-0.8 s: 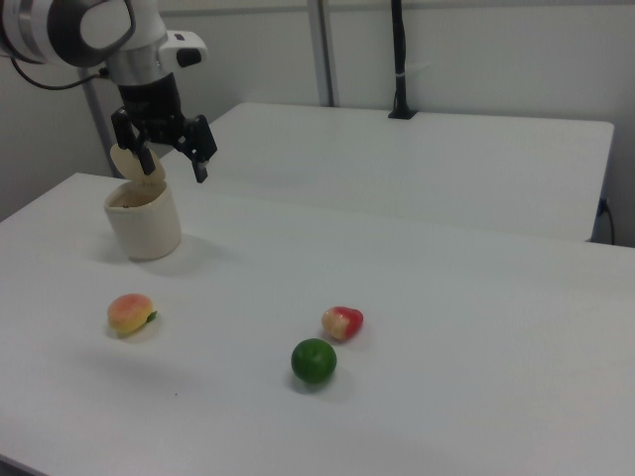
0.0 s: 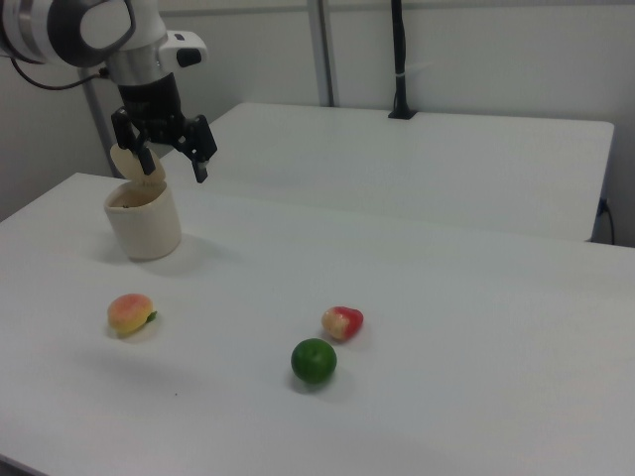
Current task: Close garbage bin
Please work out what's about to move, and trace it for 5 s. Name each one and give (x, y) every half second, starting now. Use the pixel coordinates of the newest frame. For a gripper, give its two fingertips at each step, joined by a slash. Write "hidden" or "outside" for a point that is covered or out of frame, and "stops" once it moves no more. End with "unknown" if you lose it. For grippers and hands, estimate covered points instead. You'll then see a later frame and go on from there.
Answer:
gripper: (202, 179)/(154, 172) (197, 180)/(162, 176) (182, 182)/(179, 182) (173, 185)/(173, 185) (156, 160)/(155, 160) (148, 139)/(147, 139) (153, 129)/(153, 129) (154, 131)/(154, 131) (152, 134)/(151, 134) (150, 137)/(150, 136) (151, 143)/(150, 143)

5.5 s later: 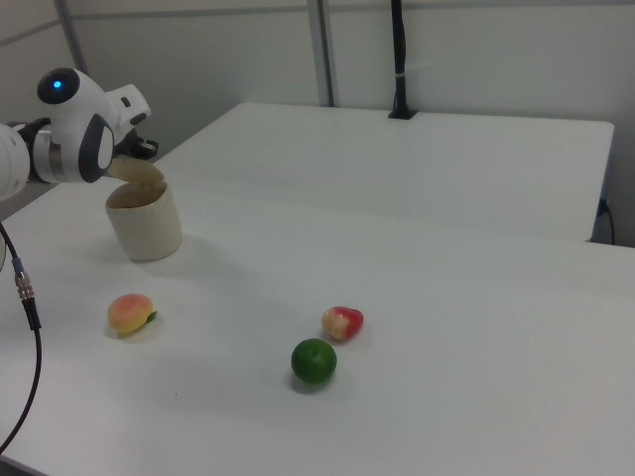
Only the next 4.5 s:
small cream garbage bin with hinged lid: (143, 212) (143, 218) (141, 222) (136, 223) stops
gripper: (144, 158)/(144, 158) (145, 180)/(145, 180) (132, 195)/(132, 195) (128, 196)/(128, 196) (109, 196)/(109, 196) (108, 205)/(108, 205) (112, 199)/(112, 199) (107, 185)/(105, 184) (111, 178)/(78, 172) (153, 168)/(113, 155)

